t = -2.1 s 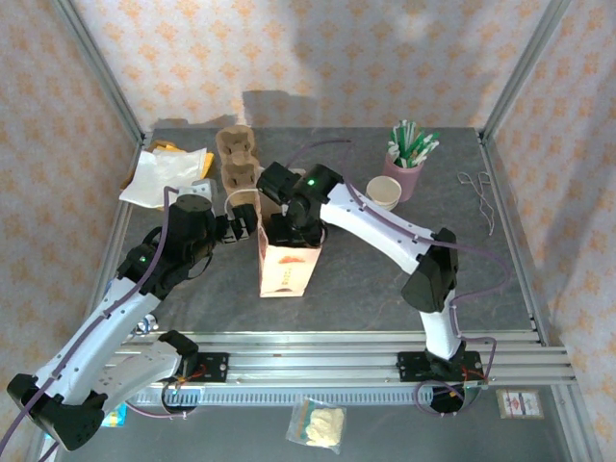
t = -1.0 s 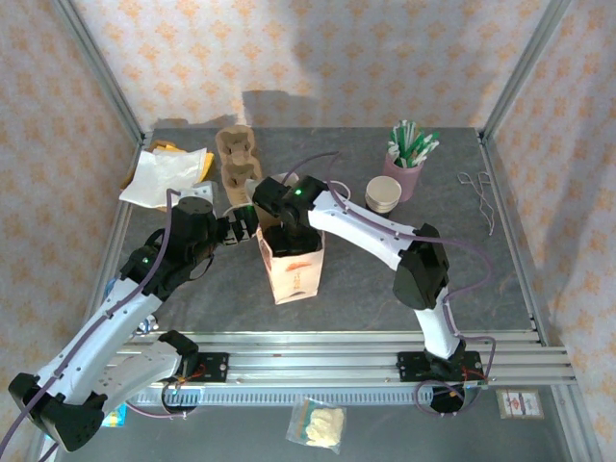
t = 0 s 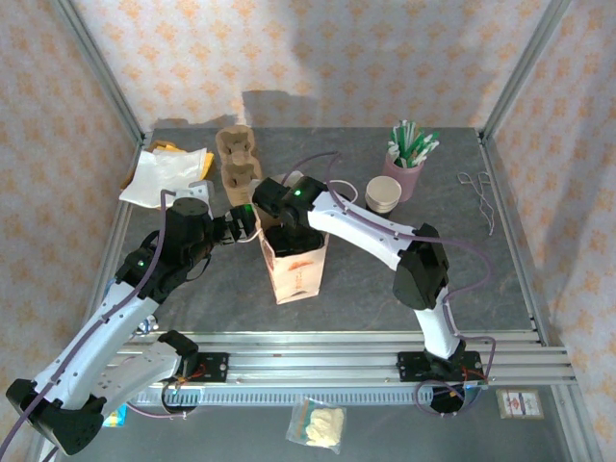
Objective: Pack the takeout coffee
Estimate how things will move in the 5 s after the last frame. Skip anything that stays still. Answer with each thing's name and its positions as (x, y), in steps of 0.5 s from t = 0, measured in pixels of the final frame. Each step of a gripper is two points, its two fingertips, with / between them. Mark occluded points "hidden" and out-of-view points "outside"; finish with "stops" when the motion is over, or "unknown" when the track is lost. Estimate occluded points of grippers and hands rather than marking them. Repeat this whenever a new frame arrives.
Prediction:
robot's left gripper: (212, 216)/(247, 209) (212, 216)/(247, 209) (212, 212)/(247, 205) (212, 210)/(247, 202) (212, 209)/(248, 202) (213, 209)/(248, 202) (216, 215)/(250, 208) (213, 208)/(247, 201) (234, 214)/(264, 209) (243, 222)/(269, 217) (241, 222)/(266, 217)
robot's right gripper: (277, 256)/(307, 252) (278, 256)/(314, 249) (276, 252)/(313, 246) (276, 249)/(312, 243) (274, 246)/(312, 240) (274, 245)/(312, 239) (273, 243)/(311, 238) (277, 244)/(314, 238) stops

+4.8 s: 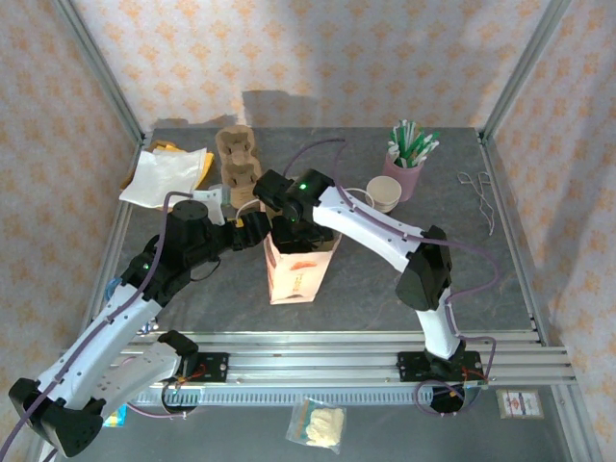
paper takeout bag: (297, 242) (297, 242) (296, 243) (294, 245) (292, 245) (289, 245) (283, 246) (278, 246) stops
robot's left gripper: (243, 222)/(268, 217) (239, 221)/(264, 217) (238, 221)/(264, 218) (238, 224)/(264, 220) (237, 217)/(264, 213) (232, 208)/(261, 204) (222, 200)/(254, 194) (198, 180)/(236, 174) (203, 139)/(245, 136) (239, 127)/(278, 127) (274, 131)/(315, 137)
robot's right gripper: (279, 244)/(316, 237) (280, 243)/(317, 237) (279, 242)/(317, 235) (280, 238)/(317, 228) (278, 232)/(316, 222) (275, 223)/(314, 214) (269, 206)/(309, 199) (321, 140)/(362, 149) (387, 129)/(422, 146) (420, 125)/(447, 142) (435, 139)/(461, 157)

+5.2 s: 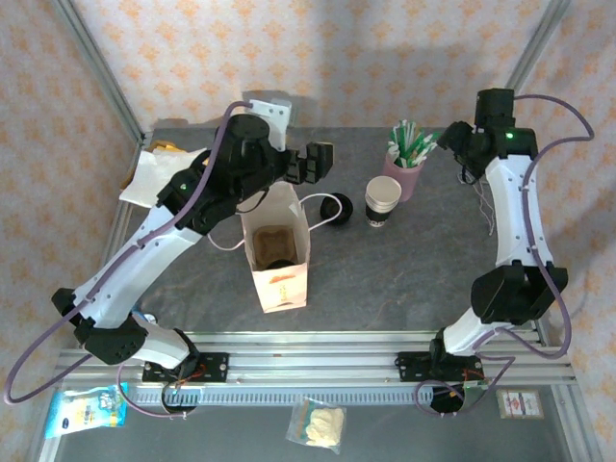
robot's left gripper: (286, 137)/(326, 145) (295, 141)/(335, 152) (296, 141)/(336, 152) (297, 141)/(336, 152) (297, 141)/(336, 153) (296, 144)/(336, 156) (296, 144)/(336, 156) (297, 144)/(336, 156) (297, 146)/(336, 158) stops
robot's right gripper: (447, 143)/(469, 161) (435, 148)/(448, 160) (421, 153)/(429, 160) (426, 154)/(426, 154) (430, 144)/(430, 144) (428, 143)/(433, 147) (431, 145)/(437, 149) (430, 144)/(434, 147) (432, 145)/(432, 145) (437, 135)/(437, 135) (439, 136)/(451, 145)

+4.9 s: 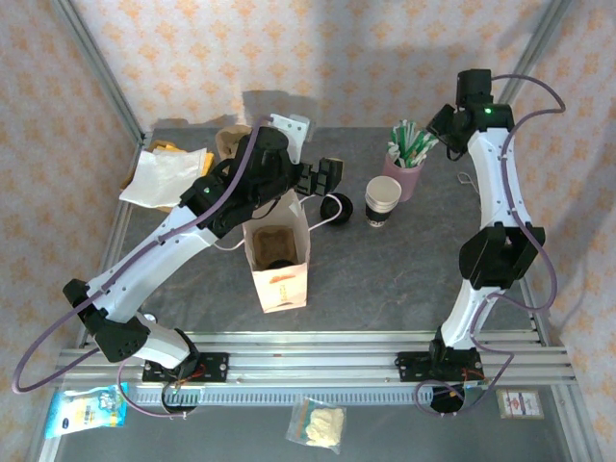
white wrapped straw: (418, 159) (417, 159) (417, 160) (416, 161) (417, 158) (421, 149) (449, 105) (390, 102) (418, 115) (430, 128) (427, 139)
white wrapped straw: (415, 159) (415, 159) (415, 159) (415, 159) (416, 157) (420, 149) (448, 106) (385, 89) (416, 113) (418, 129) (411, 140)
robot's left gripper: (297, 150)/(336, 161) (298, 151)/(336, 163) (299, 151)/(337, 163) (302, 153)/(340, 165) (303, 153)/(341, 165) (303, 149)/(342, 161) (279, 138)/(322, 141) (187, 152)/(232, 139) (208, 154)/(253, 144) (234, 154)/(279, 149) (234, 152)/(278, 146)
robot's right gripper: (436, 129)/(449, 139) (438, 138)/(445, 145) (432, 140)/(438, 147) (434, 142)/(434, 142) (438, 138)/(438, 138) (441, 124)/(441, 124) (471, 70)/(471, 70) (403, 73)/(403, 73) (445, 74)/(445, 74) (435, 97)/(435, 97) (424, 113)/(424, 113)

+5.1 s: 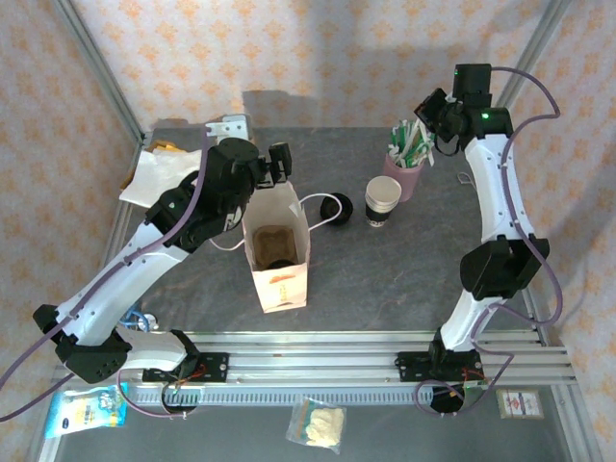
white wrapped straw: (426, 142) (425, 140) (426, 108) (418, 93) (412, 107) (409, 118) (412, 122) (416, 126) (418, 130) (417, 137) (416, 148)
white wrapped straw: (410, 142) (409, 141) (407, 102) (403, 95) (404, 109) (406, 121) (408, 125) (411, 129) (412, 134) (406, 141) (395, 152)
robot's right gripper: (422, 113)/(422, 113) (423, 108)/(423, 108) (433, 67)/(433, 67) (430, 64)/(430, 64) (428, 71)/(428, 71) (436, 88)/(436, 88) (444, 87)/(444, 87) (443, 89)/(443, 89) (435, 100)/(435, 100) (425, 99)/(436, 114) (425, 112)/(436, 127)

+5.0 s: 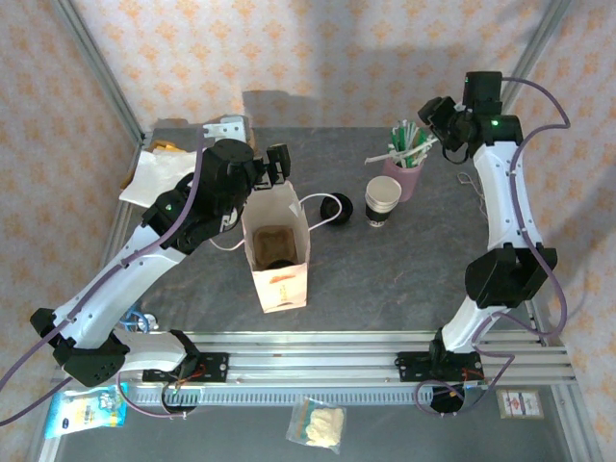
white wrapped straw: (416, 149) (410, 141) (424, 115) (357, 138) (294, 190) (285, 204) hidden hidden hidden hidden hidden
white wrapped straw: (395, 153) (373, 150) (368, 176) stops
robot's left gripper: (233, 153)/(277, 148) (233, 152)/(277, 146) (217, 145)/(261, 137) (174, 159)/(220, 143) (138, 180)/(181, 157) (154, 182)/(198, 164) (146, 200)/(184, 178) (151, 226)/(168, 194) (169, 213)/(167, 186) (173, 208)/(171, 184) (177, 207)/(175, 184)
robot's right gripper: (424, 115)/(436, 129) (431, 126)/(431, 126) (455, 96)/(455, 96) (369, 97)/(369, 97) (310, 175)/(310, 175) (275, 175)/(282, 174) (274, 159)/(296, 159) (309, 145)/(333, 147) (316, 148)/(339, 150) (321, 145)/(344, 147) (321, 146)/(344, 148)

